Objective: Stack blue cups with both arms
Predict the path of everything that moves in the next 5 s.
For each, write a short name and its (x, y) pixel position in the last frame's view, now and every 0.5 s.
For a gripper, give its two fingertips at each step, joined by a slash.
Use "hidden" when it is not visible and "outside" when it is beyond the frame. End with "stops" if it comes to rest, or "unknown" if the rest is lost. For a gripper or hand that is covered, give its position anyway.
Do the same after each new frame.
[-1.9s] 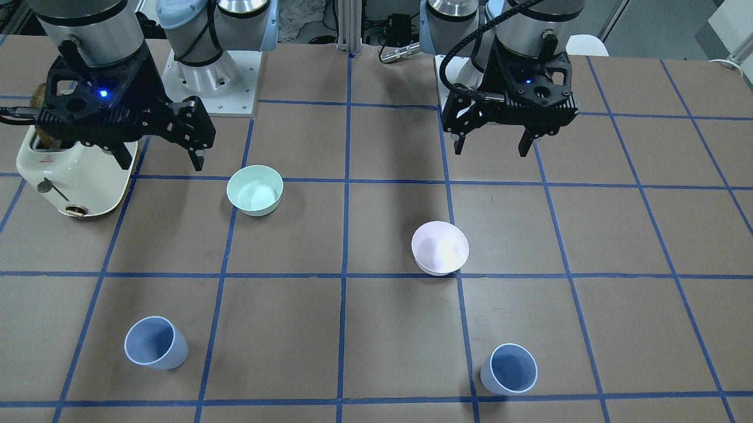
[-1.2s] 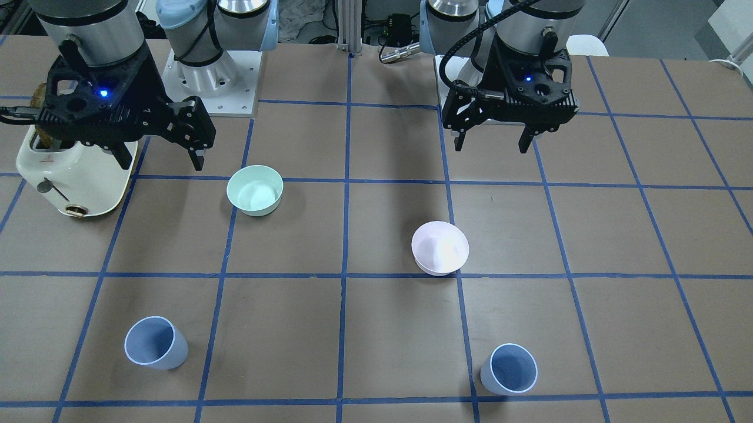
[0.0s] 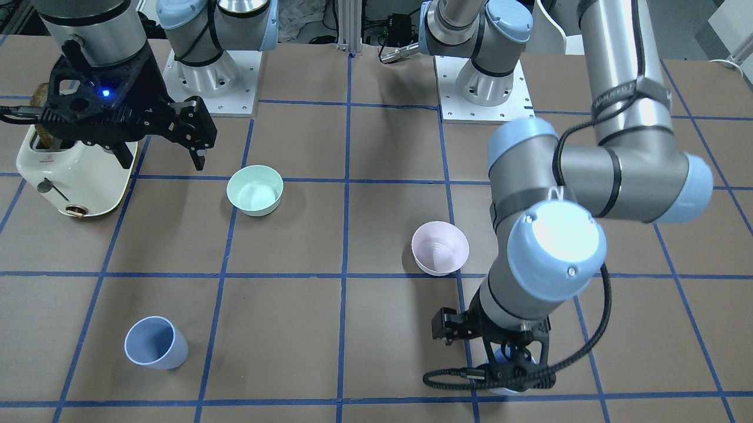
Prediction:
blue cup: (509, 369) (509, 369) (493, 361) (429, 330) (365, 299) (349, 264) (345, 261) stops
robot's left gripper: (506, 336)/(450, 335) (512, 368)/(467, 370) (496, 370)/(480, 370) (457, 357)/(454, 357) (344, 296)/(341, 296) (330, 260)/(328, 260) (346, 250)/(315, 249) (396, 197)/(341, 189) (461, 165)/(404, 157) (484, 182)/(427, 175) (490, 179)/(433, 173)
robot's right gripper: (199, 166)/(133, 165) (200, 166)/(134, 165) (201, 167)/(135, 165) (201, 168)/(136, 167) (201, 169)/(136, 167) (201, 168)/(136, 167) (202, 168)/(137, 166) (202, 170)/(137, 169) (184, 213)/(120, 212) (125, 298)/(62, 298) (139, 333)/(86, 334)

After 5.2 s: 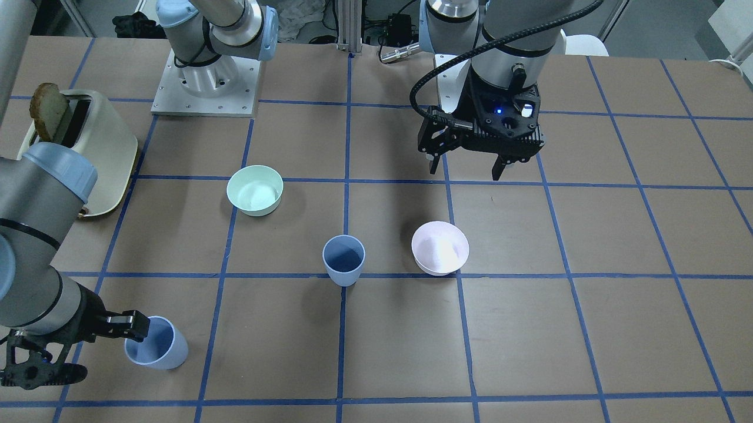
blue cup: (155, 343) (161, 339) (204, 308) (248, 278) (301, 249) (335, 234) (339, 240) (341, 245) stops
robot's left gripper: (490, 178)/(433, 172) (489, 177)/(433, 171) (489, 177)/(433, 171) (489, 177)/(433, 171) (489, 176)/(433, 170) (489, 176)/(433, 170) (489, 176)/(433, 170) (490, 176)/(433, 170) (489, 176)/(433, 170) (490, 173)/(434, 167) (492, 161)/(436, 156)
robot's right gripper: (143, 336)/(93, 337) (140, 344)/(128, 345) (144, 334)/(141, 334) (229, 270)/(226, 270) (300, 223)/(298, 223) (318, 223)/(315, 223) (320, 229)/(318, 229) (328, 236)/(306, 232) (270, 249)/(224, 244) (194, 185)/(129, 187) (201, 146)/(135, 150)

